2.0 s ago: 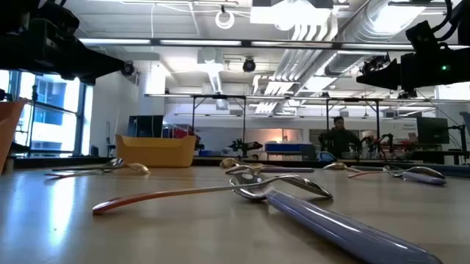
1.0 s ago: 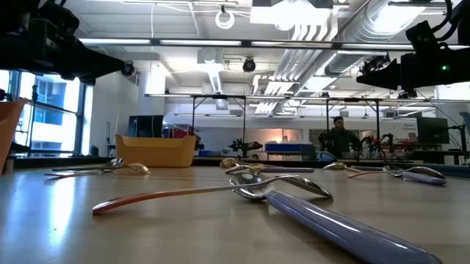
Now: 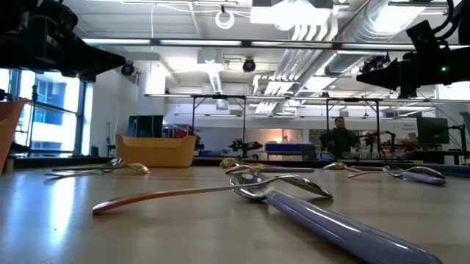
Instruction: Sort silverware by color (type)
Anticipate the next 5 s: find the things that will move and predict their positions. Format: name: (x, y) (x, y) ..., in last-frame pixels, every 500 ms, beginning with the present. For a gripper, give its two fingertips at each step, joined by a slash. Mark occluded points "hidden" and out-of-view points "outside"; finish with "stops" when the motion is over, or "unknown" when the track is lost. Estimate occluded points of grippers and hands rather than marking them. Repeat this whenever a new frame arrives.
purple-handled silver spoon: (269, 170) (269, 170) (269, 170) (269, 170) (269, 170) (269, 170) (269, 170) (269, 170) (269, 170) (269, 162) (263, 121)
robot's right gripper: (357, 80)/(357, 80) (357, 75)/(357, 75) (361, 43)/(361, 43) (358, 38)/(358, 38) (335, 63)/(335, 63) (327, 106)/(327, 106) (294, 103)/(294, 103) (291, 152)/(293, 152) (288, 177)/(291, 174) (290, 175)/(291, 175) (289, 117)/(290, 117)

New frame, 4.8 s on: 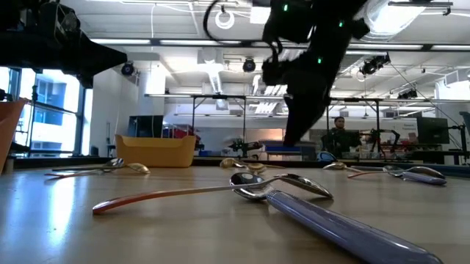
purple-handled silver spoon: (270, 152) (251, 76) (198, 70) (178, 113) (172, 122) (173, 117) (172, 102) (168, 95) (168, 96) (168, 101) (161, 118)
robot's left gripper: (126, 58)/(126, 57) (126, 63)/(126, 63) (126, 64)/(126, 64) (127, 60)/(127, 60) (127, 61)/(127, 61) (126, 66)/(127, 65) (144, 72)/(151, 77) (143, 82)/(147, 94) (145, 86)/(145, 87) (147, 90)/(147, 90) (142, 97)/(142, 97)
robot's right gripper: (288, 144)/(289, 145) (266, 82)/(266, 83) (213, 80)/(214, 80) (189, 119)/(190, 119) (181, 131)/(181, 130) (185, 118)/(185, 117) (185, 105)/(185, 104) (180, 101)/(180, 101) (180, 101)/(181, 101) (183, 98)/(184, 98) (209, 93)/(210, 94)

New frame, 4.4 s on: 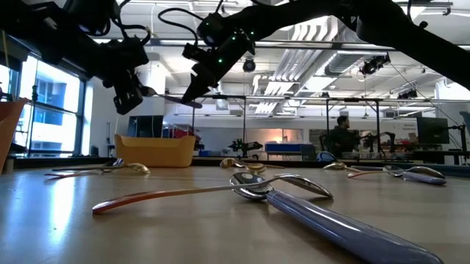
purple-handled silver spoon: (170, 98) (162, 115) (155, 132) hidden hidden hidden hidden hidden hidden hidden hidden
robot's left gripper: (147, 90)/(147, 90) (143, 92)/(143, 92) (137, 121)/(137, 121) (137, 143)/(137, 143) (136, 145)/(139, 146) (142, 120)/(145, 121) (166, 88)/(166, 88) (175, 82)/(175, 82) (176, 87)/(176, 87) (167, 87)/(165, 85) (139, 82)/(133, 78)
robot's right gripper: (181, 100)/(182, 100) (203, 86)/(205, 86) (244, 119)/(244, 120) (279, 85)/(279, 85) (294, 67)/(294, 67) (294, 68)/(294, 68) (295, 70)/(295, 70) (295, 70)/(295, 70) (297, 76)/(297, 76) (292, 84)/(292, 84) (288, 78)/(288, 78)

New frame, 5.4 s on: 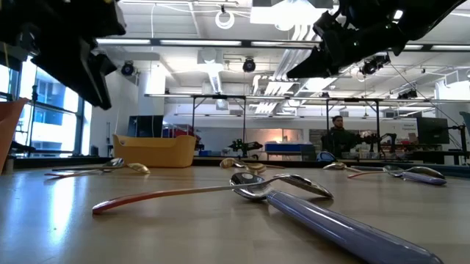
gold spoon with slender handle: (105, 168) (105, 168) (105, 168) (105, 168) (105, 168) (110, 156) (126, 127) (205, 47) (225, 38) (227, 35) (256, 37)
robot's left gripper: (110, 109)/(102, 106) (98, 138)/(94, 142) (95, 155)/(93, 158) (86, 167)/(83, 172) (84, 170)/(82, 172) (83, 170)/(82, 170) (113, 132)/(113, 132) (202, 62)/(202, 62) (224, 55)/(224, 54) (228, 50)/(228, 50) (257, 52)/(257, 52)
robot's right gripper: (287, 76)/(287, 76) (287, 75)/(287, 75) (286, 72)/(286, 72) (286, 72)/(286, 72) (286, 72)/(286, 72) (286, 72)/(286, 72) (285, 69)/(285, 69) (292, 49)/(292, 49) (270, 39)/(270, 45) (260, 26)/(260, 42) (259, 29)/(261, 44)

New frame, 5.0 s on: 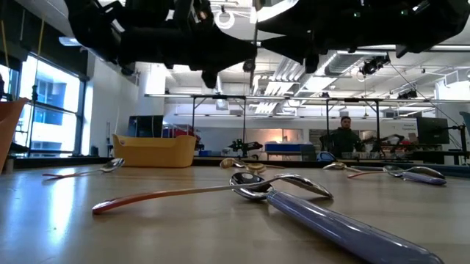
gold spoon with slender handle: (256, 37) (272, 40) (276, 44) (352, 22) hidden hidden hidden hidden hidden hidden hidden
robot's left gripper: (257, 52)/(257, 52) (273, 59)/(273, 59) (272, 65)/(272, 58) (272, 67)/(272, 57) (272, 67)/(272, 57) (272, 67)/(272, 57) (272, 70)/(272, 59) (272, 70)/(272, 60) (272, 71)/(272, 60) (270, 77)/(270, 67) (270, 77)/(270, 67)
robot's right gripper: (259, 29)/(261, 44) (260, 30)/(260, 36) (265, 32)/(265, 33) (336, 22)/(336, 22) outside outside outside outside outside outside outside

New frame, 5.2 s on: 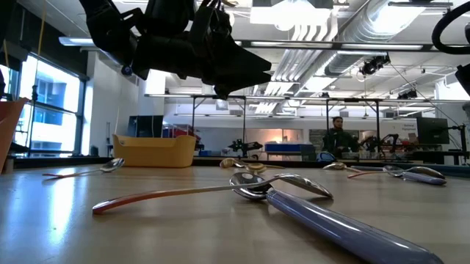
robot's left gripper: (270, 77)/(270, 67) (271, 75)/(271, 65) (271, 74)/(271, 64) (263, 90)/(263, 89) (262, 95)/(262, 95) (262, 94)/(262, 94) (233, 75)/(233, 75) (207, 59)/(207, 59) (206, 64)/(206, 64) (203, 75)/(203, 75) (202, 79)/(202, 78)
robot's right gripper: outside outside outside (454, 68)/(454, 68) (355, 87)/(355, 87) (331, 99)/(331, 99) (298, 73)/(298, 73) (307, 87)/(307, 87) (339, 89)/(338, 90) (371, 142)/(365, 142) (380, 172)/(372, 170)

